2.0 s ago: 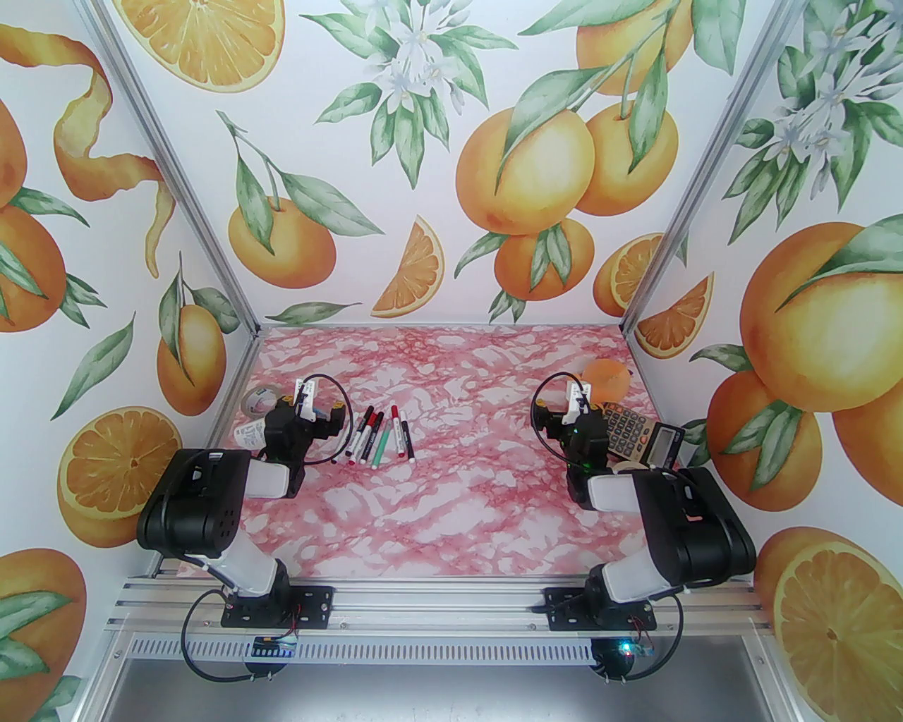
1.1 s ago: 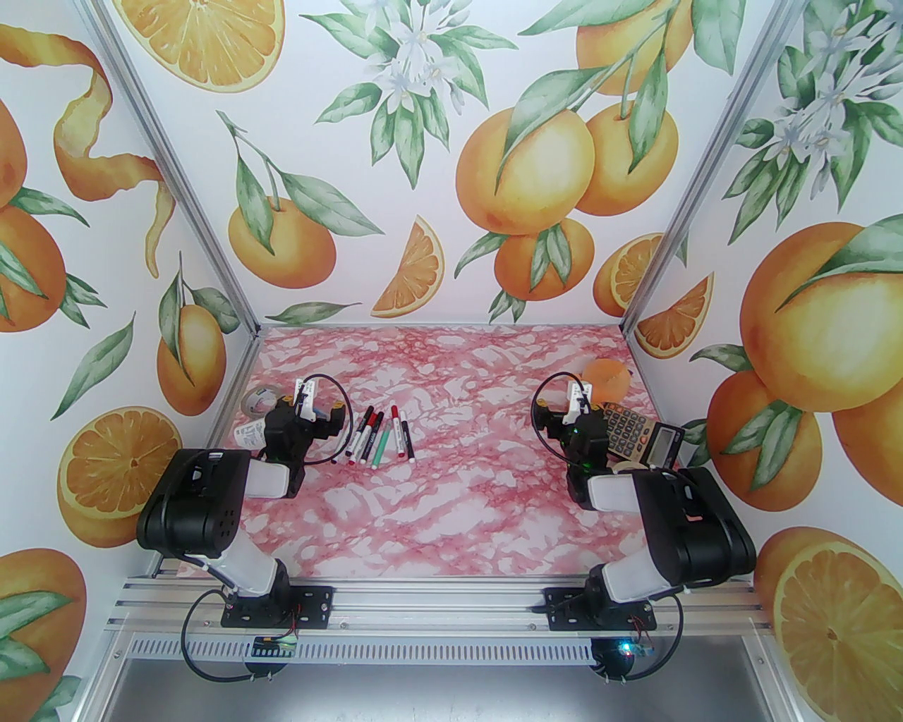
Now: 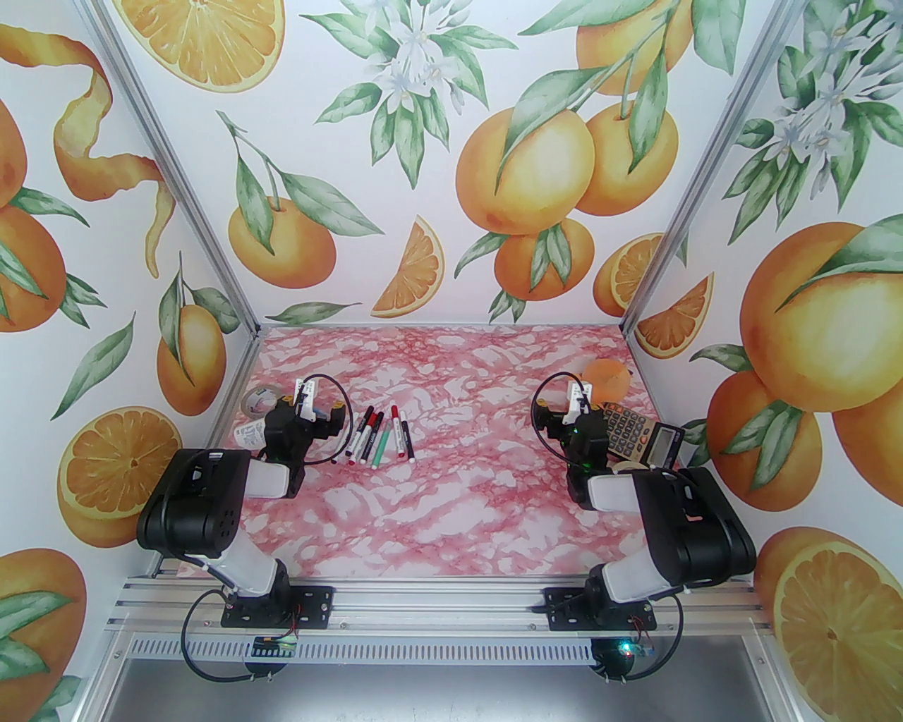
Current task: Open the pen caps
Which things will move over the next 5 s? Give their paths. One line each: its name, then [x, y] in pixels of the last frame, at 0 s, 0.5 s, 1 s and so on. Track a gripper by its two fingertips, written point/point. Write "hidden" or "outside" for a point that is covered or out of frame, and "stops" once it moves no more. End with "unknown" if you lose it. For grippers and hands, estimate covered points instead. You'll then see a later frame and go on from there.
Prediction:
left gripper: [284, 399]/[339, 406] [284, 399]/[339, 406] [282, 400]/[337, 407] [284, 395]/[339, 402] [293, 392]/[342, 399] [298, 397]/[337, 405] [300, 406]/[332, 398] [299, 415]/[327, 394] [302, 420]/[324, 400] [310, 415]/[324, 402] [323, 405]/[331, 398]
right gripper: [539, 403]/[598, 406] [540, 405]/[598, 408] [542, 406]/[599, 409] [541, 405]/[601, 409] [530, 415]/[587, 417] [518, 435]/[567, 432] [503, 455]/[545, 449] [494, 469]/[534, 459] [496, 472]/[536, 462] stops

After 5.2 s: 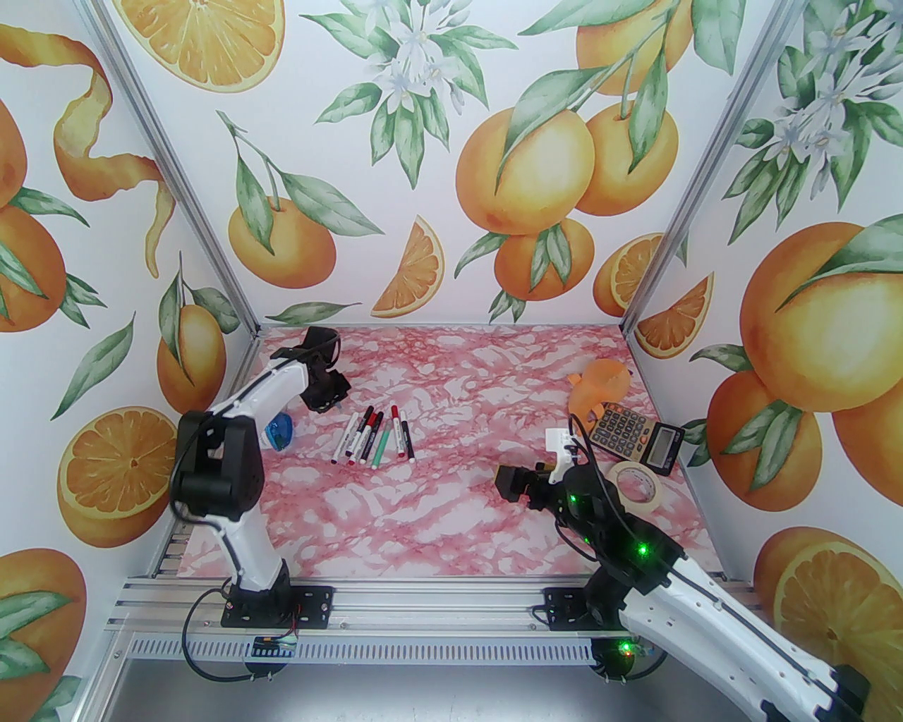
left gripper: [329, 400]/[334, 396] [394, 471]/[399, 467] [406, 493]/[411, 489] [418, 515]/[424, 510] [419, 515]/[425, 511] [417, 510]/[422, 506] [415, 505]/[420, 501] [418, 502]/[424, 498] [424, 500]/[429, 495] [428, 497]/[435, 491] [425, 498]/[436, 487]

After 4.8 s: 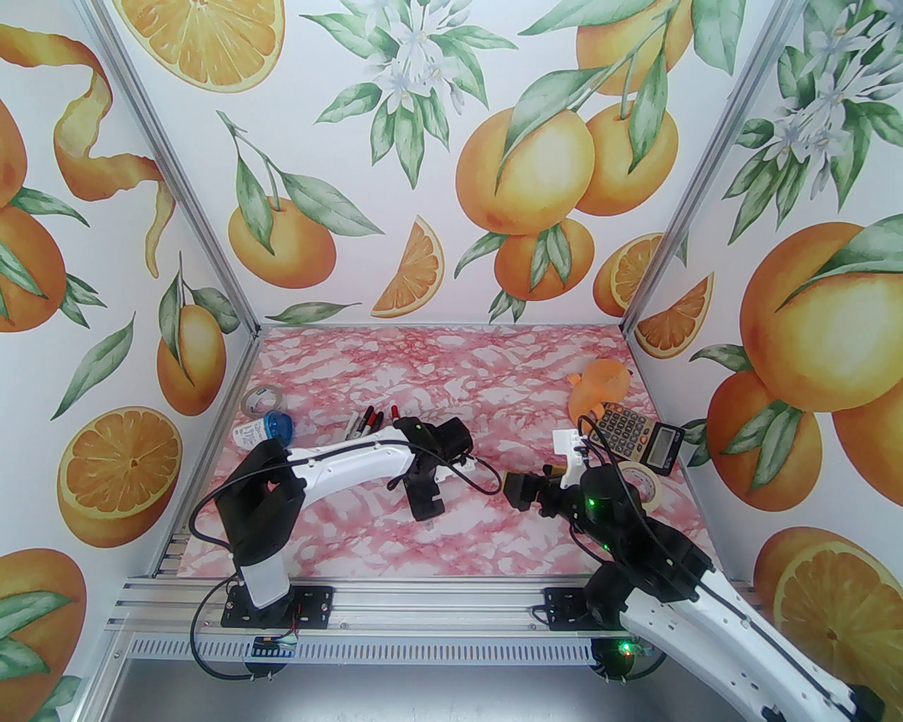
blue pen: hidden hidden hidden hidden hidden [446, 494] [464, 461] [475, 444] [476, 444] [478, 447] [481, 454]
left gripper: [426, 496]/[436, 488] [423, 501]/[436, 486] [426, 500]/[440, 486] [433, 498]/[442, 487] [440, 497]/[442, 488] [447, 495]/[442, 489] [463, 467]/[457, 461] [474, 450]/[468, 444] [474, 450]/[468, 444] [477, 453]/[471, 447] [481, 458]/[475, 453]
right gripper: [506, 481]/[549, 468] [506, 482]/[549, 469] [506, 482]/[549, 470] [507, 482]/[546, 470] [507, 481]/[540, 471] [508, 481]/[535, 472] [500, 461]/[510, 454] [494, 439]/[505, 430] [487, 425]/[497, 415] stops

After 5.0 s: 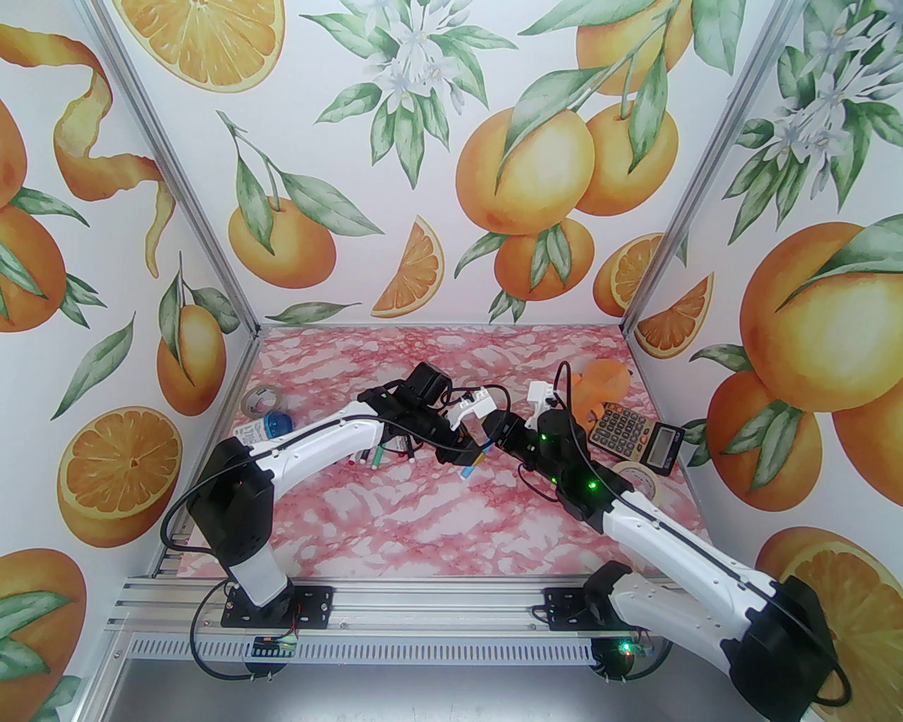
blue pen: [481, 454] [481, 454] [481, 446] [483, 445] [486, 442] [480, 447] [470, 430] [449, 409] stops
left gripper: [481, 458]/[476, 453] [481, 458]/[476, 453] [484, 454]/[477, 447] [486, 454]/[479, 446] [488, 451]/[481, 443] [483, 455]/[476, 447] [471, 440]/[464, 432] [453, 418]/[445, 409] stops
right gripper: [484, 426]/[495, 416] [488, 427]/[495, 419] [492, 419]/[498, 412] [494, 418]/[500, 411] [498, 415]/[503, 408] [520, 391]/[526, 384] [518, 405]/[523, 399] [498, 449]/[503, 444] [497, 456]/[501, 450] [496, 462]/[500, 456] [495, 467]/[500, 460]

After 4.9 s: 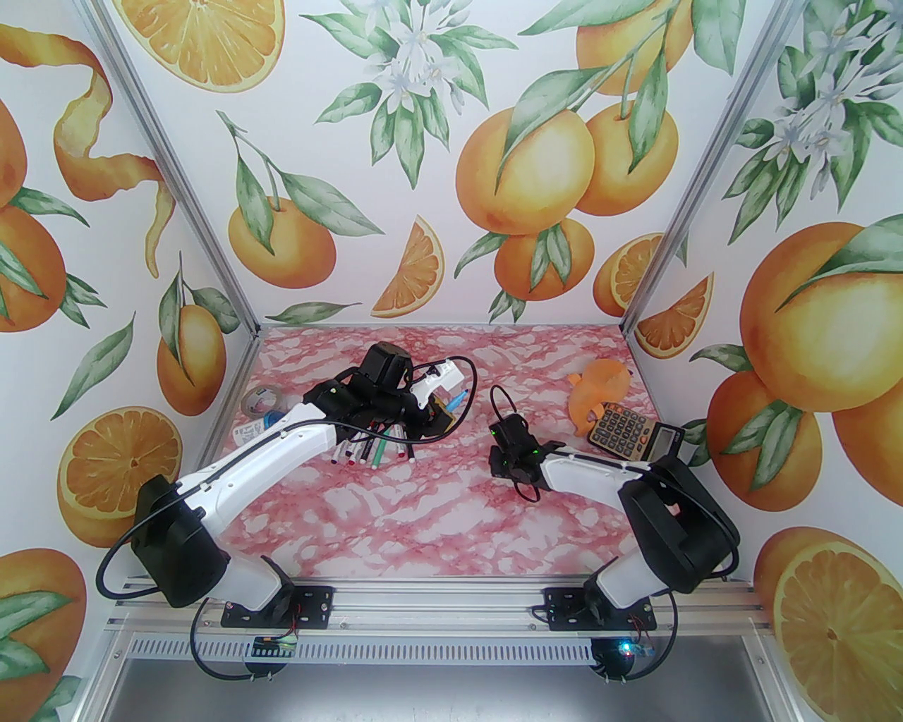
blue pen: [449, 410] [448, 414] [439, 433] [408, 457] hidden hidden [377, 501] stops
left gripper: [453, 419]/[444, 410] [453, 422]/[444, 414] [444, 442]/[435, 436] [408, 470]/[400, 467] [388, 493]/[379, 491] [382, 502]/[374, 501] [381, 505]/[373, 503] [384, 505]/[371, 503] [388, 491]/[365, 488] [378, 443]/[352, 439] [356, 436]/[329, 432]
right gripper: [495, 467]/[499, 461] [494, 468]/[504, 457] [489, 466]/[510, 454] [493, 486]/[532, 467] [505, 503]/[540, 474] stops

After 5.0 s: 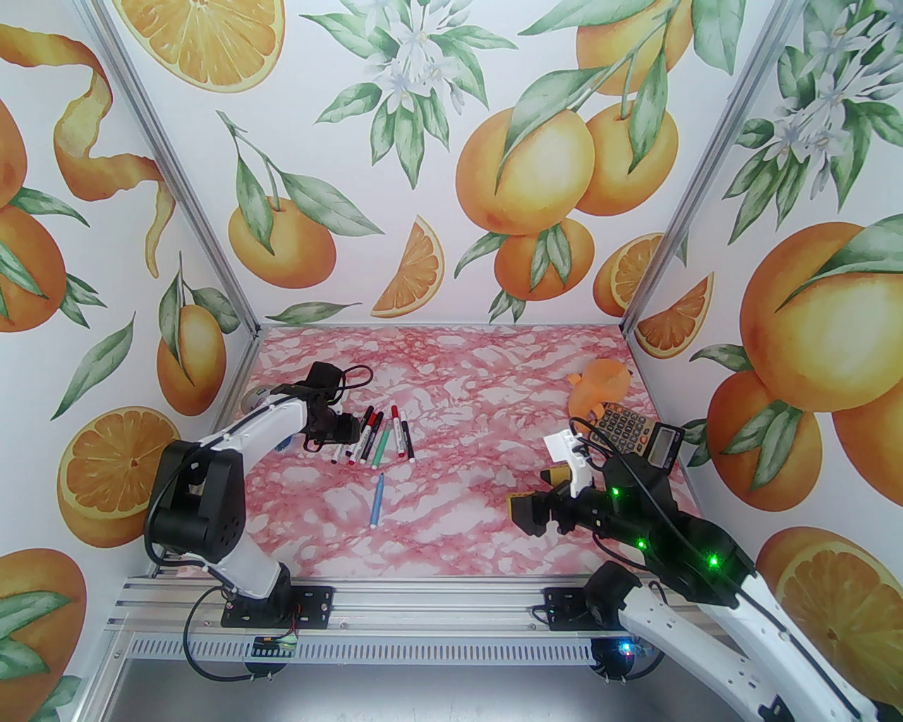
white marker: [344, 437] [343, 437] [343, 437] [346, 431] [387, 400] [441, 400] [473, 423] [480, 432] stops
left gripper: [356, 436]/[329, 432] [354, 436]/[332, 432] [350, 436]/[337, 434] [352, 429]/[342, 428] [391, 402]/[383, 398] [443, 405]/[436, 400] [475, 428]/[468, 422] [483, 435]/[474, 429] [487, 440]/[479, 433] [489, 444]/[480, 436] [489, 448]/[480, 437]
right gripper: [511, 505]/[546, 474] [512, 506]/[547, 475] [512, 506]/[547, 475] [511, 501]/[548, 473] [500, 458]/[528, 445] [491, 418]/[507, 411] [490, 405]/[501, 395] stops

